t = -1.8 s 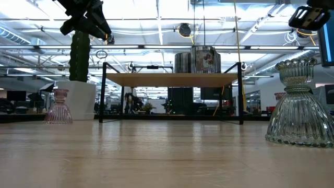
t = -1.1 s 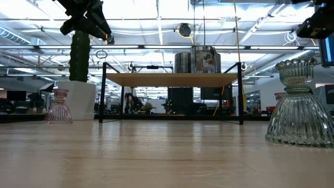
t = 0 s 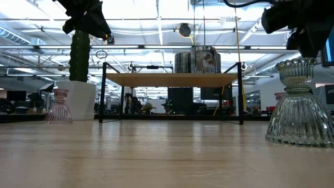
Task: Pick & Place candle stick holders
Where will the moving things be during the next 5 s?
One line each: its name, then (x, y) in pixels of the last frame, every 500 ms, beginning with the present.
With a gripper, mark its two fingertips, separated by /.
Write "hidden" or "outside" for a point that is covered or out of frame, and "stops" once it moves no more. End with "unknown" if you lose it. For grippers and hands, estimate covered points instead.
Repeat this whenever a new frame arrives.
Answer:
robot's left gripper: (108, 39)/(112, 35) (108, 39)/(112, 35) (108, 39)/(112, 35) (108, 39)/(112, 35) (108, 39)/(112, 35) (108, 39)/(112, 35) (108, 39)/(112, 35) (108, 39)/(112, 35) (108, 39)/(112, 35) (116, 31)/(119, 26) (139, 21)/(142, 15)
robot's right gripper: (313, 38)/(308, 53) (308, 52)/(309, 60) (274, 55)/(278, 60) (269, 64)/(276, 65) (279, 76)/(288, 74) (283, 83)/(293, 81) (283, 95)/(295, 92) (294, 95)/(301, 93) (300, 96)/(302, 96) (308, 84)/(310, 84) (294, 76)/(296, 77)

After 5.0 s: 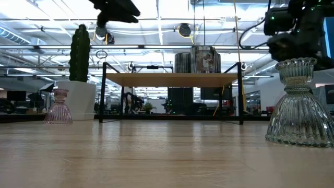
pink ribbed glass candlestick holder: hidden hidden (214, 48) (190, 43) (180, 40) (174, 38) (168, 36) (169, 37) (172, 39) (171, 42) (156, 47)
robot's left gripper: (139, 21)/(142, 15) (167, 28)/(169, 22) (179, 10)/outside (178, 11)/outside (172, 25)/(175, 7) (172, 28)/(175, 10) (176, 36)/(182, 14) (188, 42)/(194, 29) (190, 36)/(193, 29) (188, 36)/(191, 27) (169, 52)/(171, 45)
robot's right gripper: (294, 76)/(296, 77) (254, 42)/(255, 44) (225, 34)/(226, 35) (202, 26)/(202, 27) (188, 25)/(188, 27) (184, 23)/(185, 24) (182, 20)/(182, 22) (185, 21)/(186, 23) (187, 23)/(188, 24) (186, 18)/(187, 23) (183, 12)/(187, 25)

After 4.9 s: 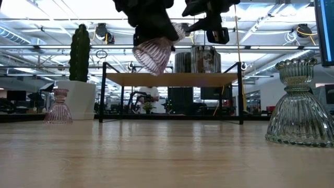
pink ribbed glass candlestick holder: (158, 50) (149, 38) (144, 30) (150, 38) (143, 57) (139, 63) (138, 67) stops
robot's left gripper: (174, 48)/(177, 40) (151, 40)/(154, 35) (153, 27)/(157, 24) (157, 31)/(161, 28) (148, 50)/(152, 48) (142, 58)/(147, 56) (143, 64)/(148, 62) (141, 67)/(146, 66) stops
robot's right gripper: (183, 12)/(187, 24) (196, 12)/(200, 25) (221, 10)/(221, 11) (234, 13)/(234, 13) (235, 15)/(235, 15) (234, 15)/(234, 15) (234, 15)/(234, 15) (234, 15)/(234, 15) (232, 12)/(232, 12) stops

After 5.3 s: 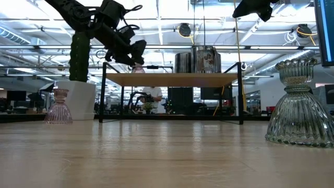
pink ribbed glass candlestick holder: (59, 107) (59, 107) (59, 107) (59, 107) (59, 107) (59, 107) (59, 107) (59, 107) (57, 106) (52, 103) (56, 89)
robot's left gripper: (137, 63)/(145, 62) (135, 51)/(143, 49) (124, 31)/(130, 24) (79, 52)/(87, 42) (53, 68)/(66, 65) (50, 81)/(65, 81) (47, 87)/(62, 90) (46, 92)/(58, 96) (48, 101)/(53, 102) (54, 91)/(55, 91) (58, 76)/(59, 76)
robot's right gripper: (232, 11)/(232, 11) (231, 10)/(231, 10) (231, 10)/(231, 10) (231, 10)/(231, 10) (231, 10)/(231, 10) (231, 10)/(231, 10) (231, 10)/(231, 10) (231, 10)/(231, 10) (231, 10)/(231, 10) (231, 10)/(231, 10) (227, 5)/(227, 5)

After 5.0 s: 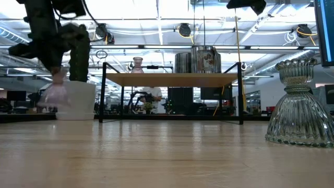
pink ribbed glass candlestick holder: (56, 89) (124, 20) (152, 9) (164, 11) (170, 11) (173, 13) (175, 17) (175, 16) (172, 14) (156, 17) (148, 44)
robot's left gripper: (58, 76)/(59, 76) (112, 14)/(112, 13) (139, 2)/(139, 0) (155, 2)/(155, 0) (156, 3)/(157, 2) (158, 2)/(158, 1) (162, 8)/(163, 6) (157, 9)/outside (133, 11)/outside (110, 8)/outside (96, 1)/outside
robot's right gripper: (227, 5)/(227, 5) outside outside/(198, 2) outside (165, 2)/(168, 5) (162, 8)/(164, 10) (161, 8)/(162, 10) (160, 7)/(162, 9) (161, 7)/(164, 9) (148, 7)/(154, 9) (143, 32)/(150, 33)

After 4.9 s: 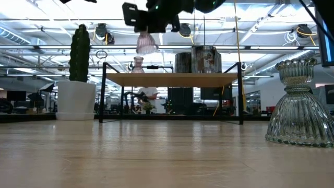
pink ribbed glass candlestick holder: (147, 41) (150, 52) (151, 57) (149, 60) (148, 62) (147, 63) (147, 63) (149, 63) stops
robot's left gripper: (98, 2)/outside (95, 2)/outside (95, 2)/outside (94, 2)/outside (94, 2)/outside (94, 2)/outside (94, 2)/outside (95, 2)/outside (94, 2)/outside (94, 2)/outside (111, 7)/(111, 2)
robot's right gripper: (144, 26)/(150, 28) (148, 40)/(155, 41) (149, 50)/(156, 51) (149, 51)/(156, 52) (147, 52)/(155, 54) (148, 55)/(156, 56) (146, 54)/(158, 55) (150, 44)/(162, 42) (149, 31)/(159, 30) (150, 24)/(151, 24) (182, 5)/(182, 5)

